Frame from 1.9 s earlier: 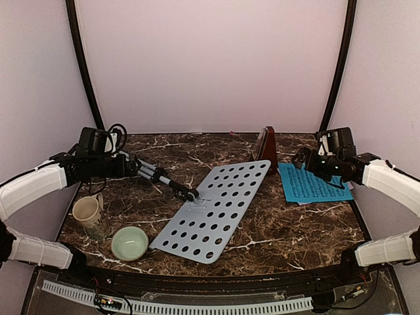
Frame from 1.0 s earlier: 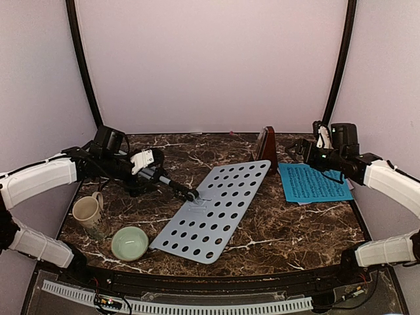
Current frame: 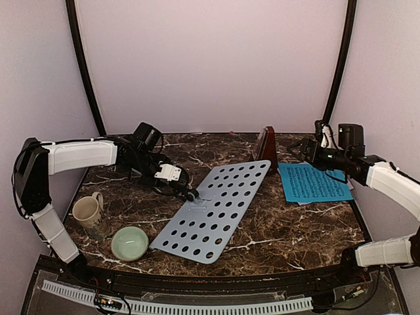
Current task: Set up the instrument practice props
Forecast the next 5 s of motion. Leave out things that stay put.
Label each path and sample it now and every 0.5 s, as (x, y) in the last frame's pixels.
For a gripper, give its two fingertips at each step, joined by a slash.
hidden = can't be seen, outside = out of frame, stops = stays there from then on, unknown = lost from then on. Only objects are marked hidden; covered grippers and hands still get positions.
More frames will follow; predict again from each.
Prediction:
white perforated music stand: (205, 204) (207, 203) (209, 202) (216, 192) (222, 140) (204, 90) (182, 71) (176, 71) (179, 77) (184, 82) (184, 82)
robot's left gripper: (171, 171)/(166, 186) (175, 175)/(170, 187) (177, 180)/(174, 187) (177, 177)/(175, 182) (181, 144)/(182, 150) (175, 117)/(179, 121) (173, 96)/(177, 98) (177, 89)/(181, 90) (181, 93)/(184, 94) (186, 95)/(190, 96) (186, 96)/(189, 97)
robot's right gripper: (288, 149)/(303, 156) (293, 147)/(306, 156) (293, 147)/(305, 157) (296, 143)/(307, 153) (300, 138)/(310, 148) (302, 136)/(313, 146) (302, 135)/(312, 143) (270, 145)/(283, 146) (225, 148)/(239, 144) (197, 151)/(209, 146) (193, 148)/(202, 144)

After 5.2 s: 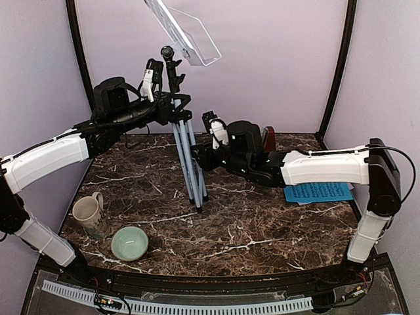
white perforated music stand: (184, 83) (185, 84) (189, 83) (187, 80) (192, 81) (197, 79) (198, 78) (197, 80) (197, 80) (198, 80) (201, 81)
robot's left gripper: (186, 96)/(189, 97) (187, 99)/(191, 100) (191, 106)/(194, 109) (193, 108)/(196, 111) (198, 110)/(201, 114) (191, 100)/(198, 110) (175, 119)/(183, 133) (171, 145)/(178, 156) (186, 148)/(192, 157) (190, 149)/(193, 152) (192, 150)/(193, 153)
robot's right gripper: (191, 149)/(201, 145) (190, 152)/(197, 148) (193, 158)/(196, 156) (199, 156)/(202, 154) (203, 157)/(206, 155) (206, 155)/(209, 153) (207, 155)/(210, 153) (206, 155)/(209, 153) (206, 155)/(209, 153) (207, 155)/(210, 153) (210, 156)/(213, 154)

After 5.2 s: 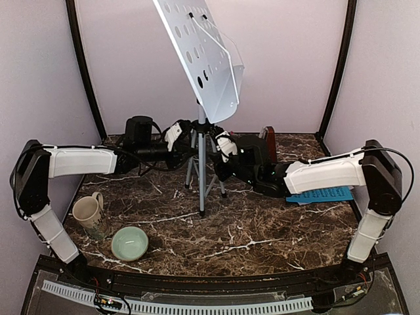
white perforated music stand: (203, 81) (210, 80) (215, 78) (214, 74) (207, 71) stops
robot's left gripper: (194, 147)/(195, 151) (197, 143)/(198, 146) (200, 138)/(201, 141) (201, 136)/(202, 139) (200, 136)/(201, 139) (193, 134)/(197, 145) (175, 129)/(185, 144) (191, 168)/(203, 180) (193, 173)/(204, 180) (191, 174)/(203, 182) (199, 174)/(208, 178)
robot's right gripper: (213, 155)/(216, 153) (220, 150)/(223, 148) (227, 147)/(230, 144) (226, 145)/(229, 143) (225, 145)/(227, 142) (221, 147)/(232, 139) (225, 140)/(243, 128) (234, 161)/(250, 148) (234, 162)/(249, 150) (231, 170)/(246, 158) (232, 168)/(247, 156)

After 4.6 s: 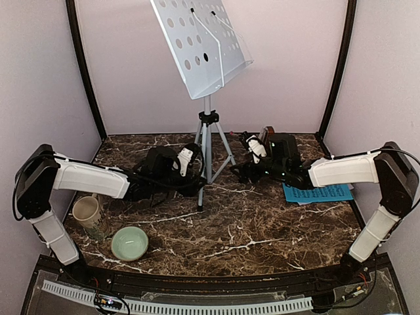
white perforated music stand: (204, 71) (204, 70) (199, 70) (192, 70) (186, 70) (184, 69) (184, 69) (189, 66) (187, 69) (190, 68) (195, 61)
robot's left gripper: (193, 174)/(206, 182) (199, 175)/(205, 179) (191, 179)/(193, 181) (181, 179)/(183, 181) (180, 180)/(184, 184) (179, 170)/(189, 179) (182, 176)/(186, 179) (178, 177)/(180, 178) (171, 183)/(173, 185) (171, 184)/(173, 186) (175, 164)/(177, 166)
robot's right gripper: (231, 169)/(246, 157) (232, 168)/(246, 156) (228, 172)/(241, 159) (221, 173)/(231, 160) (217, 174)/(223, 165) (215, 173)/(220, 166) (216, 171)/(218, 168) (218, 177)/(219, 174) (222, 186)/(223, 183) (224, 189)/(226, 187) (223, 175)/(226, 173)

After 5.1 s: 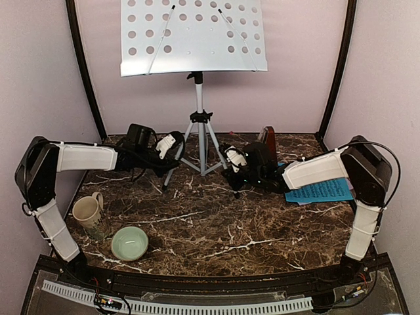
white perforated music stand: (196, 60) (196, 60) (196, 61) (201, 66) (209, 70) stops
robot's left gripper: (174, 163)/(176, 165) (172, 163)/(174, 165) (172, 164)/(173, 166) (177, 174)/(178, 176) (180, 179)/(182, 181) (172, 183)/(179, 191) (156, 161)/(173, 175) (154, 162)/(171, 175) stops
robot's right gripper: (224, 174)/(226, 172) (222, 177)/(224, 175) (220, 180)/(222, 178) (228, 194)/(230, 192) (230, 202)/(233, 200) (225, 209)/(239, 200) (255, 179)/(276, 175) (279, 188)/(297, 183) (282, 200)/(296, 192) (284, 197)/(294, 190) (291, 196)/(291, 195)

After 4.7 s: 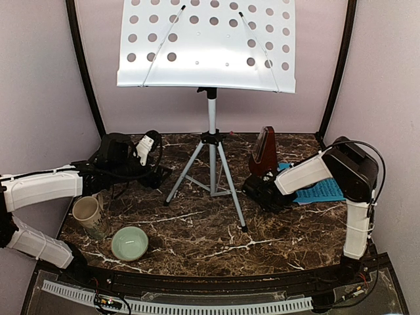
blue sheet music: (314, 182) (313, 184) (301, 179) (266, 180) (245, 191) (232, 187) (228, 183) (223, 179) (223, 180) (223, 182) (214, 172)
robot's left gripper: (154, 160)/(171, 172) (153, 157)/(171, 170) (152, 148)/(169, 162) (168, 155)/(182, 175) (186, 169)/(198, 195) (196, 183)/(213, 202) (193, 184)/(205, 194) (191, 186)/(200, 194) (196, 179)/(205, 187) (206, 171)/(212, 176) (195, 166)/(196, 167)
robot's right gripper: (287, 196)/(294, 190) (289, 195)/(290, 195) (284, 175)/(284, 175) (267, 164)/(268, 164) (242, 175)/(242, 175) (215, 153)/(215, 153) (218, 142)/(218, 142) (220, 137)/(220, 137) (218, 140)/(218, 140) (215, 142)/(215, 142) (241, 142)/(260, 139)

